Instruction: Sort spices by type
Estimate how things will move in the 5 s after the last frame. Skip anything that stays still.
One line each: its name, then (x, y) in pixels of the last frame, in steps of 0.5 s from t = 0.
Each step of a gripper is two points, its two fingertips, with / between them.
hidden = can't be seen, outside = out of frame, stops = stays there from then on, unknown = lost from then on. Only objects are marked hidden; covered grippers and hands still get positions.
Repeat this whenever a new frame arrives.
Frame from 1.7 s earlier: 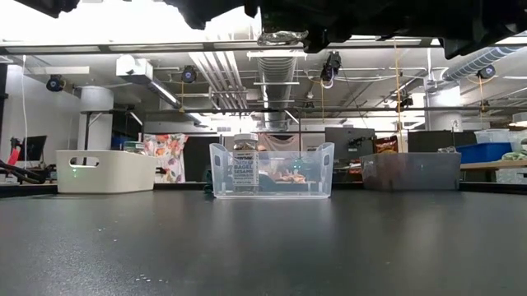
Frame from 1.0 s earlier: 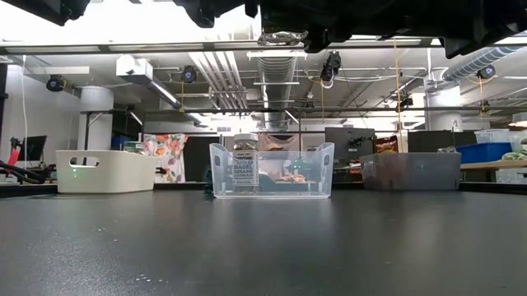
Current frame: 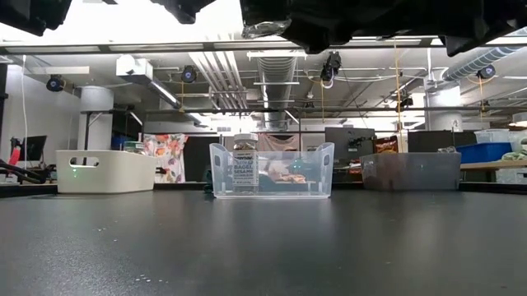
green-labelled oregano jar: (265, 4) (248, 10) (244, 34) (243, 43) (239, 37) (208, 36) (151, 67) (128, 97) (115, 94) (110, 103) (111, 121)
left gripper: outside outside (222, 2)/(216, 7) (226, 4)/(218, 11) (224, 1)/(216, 7) (199, 7)/(189, 9) (160, 43)/(145, 46) (144, 79)/(127, 75) (129, 78)/(110, 74) (123, 88)/(103, 84) (124, 107)/(103, 103)
right gripper: (247, 16)/(245, 24) (237, 42)/(240, 51) (243, 77)/(248, 86) (245, 87)/(251, 96) (243, 81)/(249, 89) (237, 68)/(248, 77) (242, 76)/(254, 86) stops

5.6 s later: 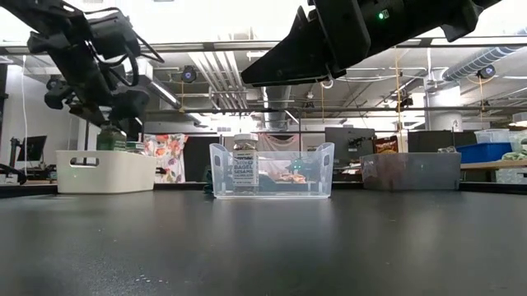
green-labelled oregano jar: (112, 142) (113, 150) (113, 157) (114, 163) stops
left gripper: (124, 129)/(104, 126) (126, 136)/(105, 133) (127, 143)/(106, 140) (129, 148)/(107, 145) (132, 144)/(111, 141) (136, 140)/(115, 137) stops

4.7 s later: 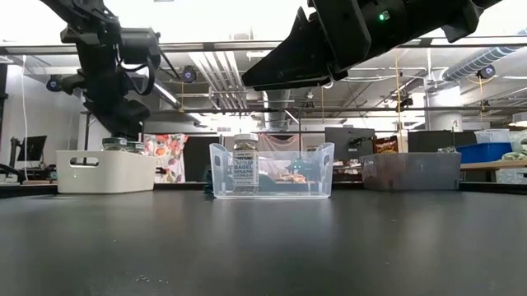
left gripper: (137, 141)/(118, 139) (137, 142)/(119, 140) (137, 143)/(120, 141) (138, 138)/(123, 135) (147, 83)/(138, 84) (151, 56)/(146, 59) (152, 61)/(147, 65) (161, 49)/(156, 53) (166, 31)/(162, 35) stops
right gripper: (242, 80)/(254, 90) (242, 80)/(254, 90) (243, 81)/(254, 91) (243, 81)/(254, 91) (254, 91)/(262, 98) (290, 92)/(295, 97) (405, 65)/(410, 67) (512, 38)/(516, 38) outside outside outside

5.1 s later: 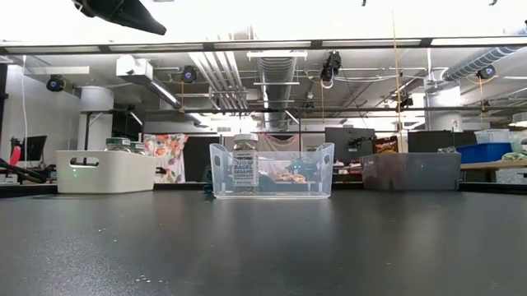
white-capped bagel seasoning jar: hidden hidden (524, 72) (462, 66) (380, 66) (327, 85) (288, 113) (281, 145) (275, 150) stops
left gripper: (166, 30)/(162, 35) (166, 30)/(162, 35) (166, 30)/(162, 35) (166, 30)/(162, 35) (164, 28)/(160, 32) (155, 14)/(151, 18) (147, 1)/(143, 6) (143, 0)/(139, 4) stops
right gripper: outside outside (522, 35)/(525, 38) (459, 34)/(468, 39) (378, 40)/(390, 46) (329, 63)/(332, 66) (291, 94)/(289, 94) (284, 127)/(282, 125) (278, 132)/(277, 131) stops

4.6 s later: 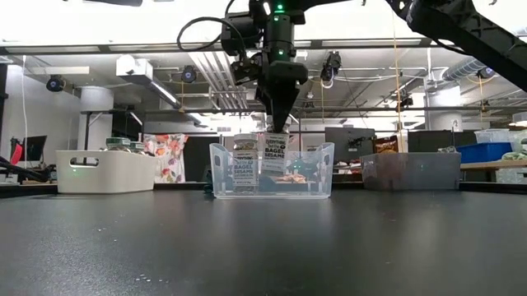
white-capped bagel seasoning jar: (276, 150) (278, 154) (279, 157) (278, 160) (277, 160) (278, 162) (282, 164) stops
right gripper: (278, 132)/(277, 131) (280, 137)/(278, 135) (281, 141)/(279, 139) (281, 144)/(279, 141) (279, 144)/(277, 142) (280, 146)/(279, 144) (283, 149)/(282, 146) (283, 150)/(279, 146) (282, 147)/(277, 141) (285, 118)/(281, 116) (278, 60)/(279, 58)

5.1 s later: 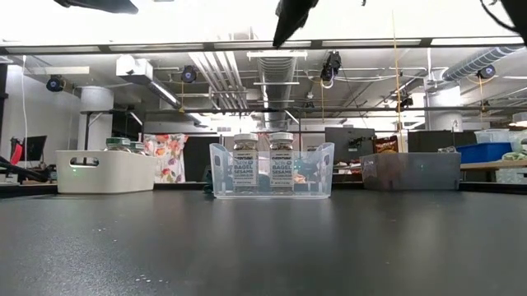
orange-brown seasoning packet: hidden hidden hidden hidden hidden hidden hidden (49, 103) (160, 44) (193, 62) (226, 66)
left gripper: (138, 10)/(134, 14) (139, 9)/(135, 13) outside outside outside outside outside (55, 87)/(49, 89) (173, 27)/(172, 22) (205, 52)/(209, 47) (237, 59)/(241, 53)
right gripper: (276, 47)/(278, 44) (306, 5)/(310, 7) (313, 21)/(316, 24) (319, 37)/(323, 40) (324, 50)/(328, 53) (324, 51)/(328, 54) (324, 53)/(328, 57) (320, 52)/(325, 57) (306, 37)/(311, 45) (273, 16)/(281, 38) (260, 12)/(272, 49)

